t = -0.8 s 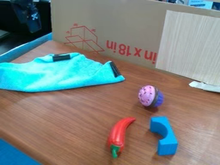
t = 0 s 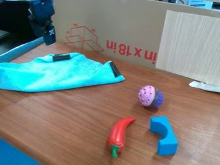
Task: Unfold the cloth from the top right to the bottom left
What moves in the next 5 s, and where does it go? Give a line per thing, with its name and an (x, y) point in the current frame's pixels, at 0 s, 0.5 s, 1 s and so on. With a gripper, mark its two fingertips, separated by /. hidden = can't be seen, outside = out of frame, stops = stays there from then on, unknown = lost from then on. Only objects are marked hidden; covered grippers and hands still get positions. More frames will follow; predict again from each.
turquoise cloth: (59, 73) (59, 73) (59, 73) (59, 73) (59, 73) (59, 73) (59, 73) (58, 71) (55, 72) (56, 77) (58, 82)
black robot gripper: (51, 44)/(40, 36) (56, 47)/(46, 39) (62, 56)/(52, 48) (64, 60)/(55, 51) (66, 63)/(56, 54) (64, 62)/(58, 58) (63, 61)/(60, 59) (57, 56)/(54, 54) (42, 60)/(40, 58) (31, 95)/(29, 92) (24, 109)/(23, 105)

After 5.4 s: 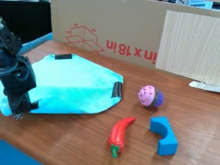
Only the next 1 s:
turquoise cloth: (61, 86) (58, 90) (56, 94)
black robot gripper: (19, 116)/(20, 112) (19, 126)/(20, 121) (19, 136)/(20, 131)

